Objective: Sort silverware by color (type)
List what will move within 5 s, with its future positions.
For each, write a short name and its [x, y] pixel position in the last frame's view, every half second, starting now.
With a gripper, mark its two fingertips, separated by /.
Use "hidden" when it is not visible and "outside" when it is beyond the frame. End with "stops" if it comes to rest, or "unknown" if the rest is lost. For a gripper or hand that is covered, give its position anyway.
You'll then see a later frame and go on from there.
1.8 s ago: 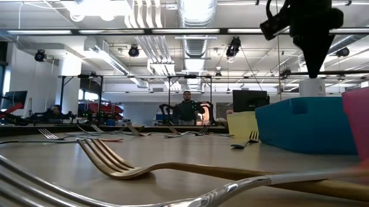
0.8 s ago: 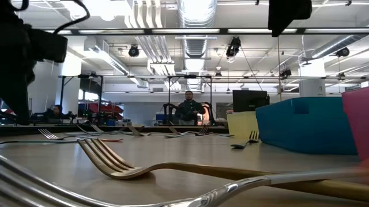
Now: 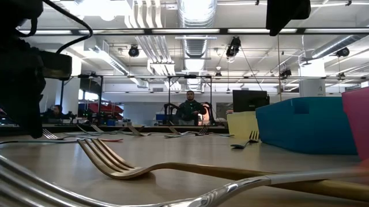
silver fork with teal handle: [30, 141] [30, 141] [31, 141] [36, 102] [64, 70] [108, 43] [144, 22] [151, 20] [158, 17] [169, 24] [185, 44]
robot's left gripper: [36, 138]/[36, 136] [33, 149]/[33, 150] [32, 155]/[32, 155] [60, 106]/[60, 106] [128, 50]/[128, 50] [146, 21]/[146, 21] [162, 16]/[162, 16] [164, 17]/[164, 17] [174, 8]/[174, 8] [174, 8]/[174, 8] [158, 5]/[158, 5]
robot's right gripper: [270, 31]/[273, 36] [270, 31]/[271, 36] [270, 31]/[271, 35] [244, 19]/[247, 25] outside outside/[184, 4] outside/[184, 10] [172, 6]/[179, 17] [173, 10]/[178, 18] [174, 12]/[174, 12] [197, 19]/[197, 19]

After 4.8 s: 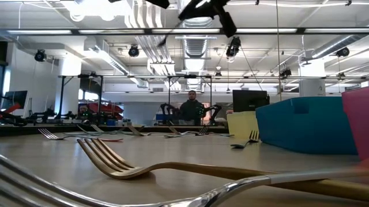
silver fork with teal handle: [175, 28] [199, 70] [224, 112] [238, 137] [238, 137] [238, 137] [238, 137] [238, 137] [239, 137] stops
robot's left gripper: [167, 7]/[167, 7] [135, 14]/[136, 14] [100, 26]/[101, 25] [75, 15]/[75, 13] [69, 11]/[69, 8] [62, 21]/[62, 20] [64, 19]/[64, 18] stops
robot's right gripper: [181, 19]/[181, 19] [218, 10]/[218, 10] [229, 32]/[229, 33] [236, 84]/[238, 89] [255, 127]/[247, 127] [228, 107]/[222, 107] [218, 135]/[217, 134] [226, 137]/[225, 135] [240, 135]/[238, 133] [245, 139]/[244, 137] [245, 143]/[244, 143]

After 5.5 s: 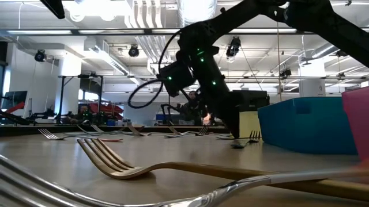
silver fork with teal handle: [238, 137] [203, 137] [197, 137] [196, 134] [192, 118] [188, 103] [208, 55] hidden hidden hidden hidden
silver fork with blue handle: [246, 141] [241, 142] [238, 143] [239, 143] [242, 143] [244, 144] stops
robot's left gripper: [61, 19]/[61, 17] [61, 19]/[61, 17] [60, 19]/[60, 17] [60, 19]/[60, 17] [60, 19]/[60, 17] [60, 19]/[60, 16] [55, 17]/[54, 14] [62, 15]/[62, 11] outside outside [56, 5]/outside
robot's right gripper: [238, 143]/[238, 143] [185, 135]/[185, 135] [185, 129]/[186, 130] [200, 140]/[200, 139] [200, 145]/[200, 145] [182, 113]/[182, 113] [222, 37]/[222, 37] outside outside outside [241, 50]/[234, 51]

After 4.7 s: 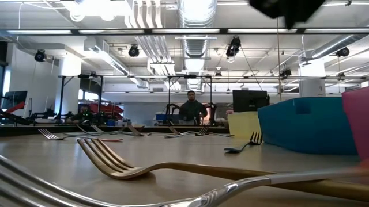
silver fork with blue handle: [245, 144] [245, 144] [245, 144] [245, 144] [241, 144] [235, 144] hidden hidden hidden hidden hidden
blue plastic bin: [313, 125] [313, 125] [313, 125] [313, 125] [316, 125] [319, 125] stops
robot's left gripper: outside [58, 10]/[56, 6] [62, 7]/[62, 2] [62, 5]/[62, 0] [61, 5]/[60, 0] [61, 5]/[61, 1] [61, 5]/[60, 0] [57, 3]/outside outside outside outside
robot's right gripper: [300, 24]/[289, 29] [231, 64]/[225, 64] [253, 120]/[244, 119] [248, 137]/[240, 136] [250, 159]/[242, 158] [232, 155]/[232, 155] [197, 96]/[197, 96] [349, 22]/[349, 22] outside outside outside

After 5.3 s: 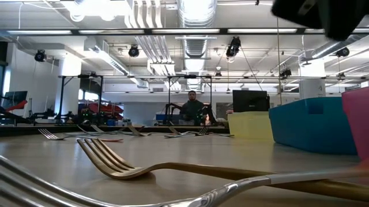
silver fork with white-to-orange handle: [193, 191] [193, 191] [191, 185] [186, 175] [184, 174] [186, 169] [186, 168] [184, 169] [182, 172] [180, 174] [179, 177]
gold fork: [216, 171] [216, 171] [213, 170] [208, 169] [206, 169] [206, 169] [201, 169] [197, 170] stops
robot's right gripper: outside/[344, 40] outside/[340, 160] [345, 154]/[304, 148] [285, 184]/[264, 175] [269, 162]/[250, 157] [246, 168]/[234, 161] outside/[245, 200] [241, 159]/[232, 156] [222, 129]/[214, 130] [234, 160]/[225, 158] [220, 196]/[212, 189]

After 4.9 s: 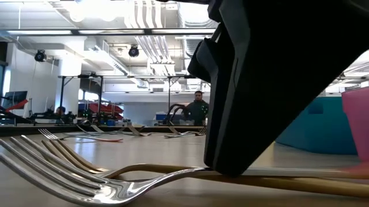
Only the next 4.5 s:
silver fork with white-to-orange handle: [180, 174] [176, 190] [202, 81] [222, 1] [244, 73] [267, 107] hidden hidden hidden hidden
robot's left gripper: outside outside outside outside outside [68, 26]/[71, 24] [44, 49]/[41, 45] [61, 104]/[56, 105] [76, 134]/[73, 136] [71, 149]/[67, 150]
robot's right gripper: [227, 183]/[219, 178] outside [207, 82]/[207, 83] [210, 9]/[210, 9] [245, 75]/[245, 75] [273, 105]/[272, 105] [269, 103]/[269, 103] [271, 93]/[271, 93] [270, 93]/[271, 93] [266, 92]/[267, 93]

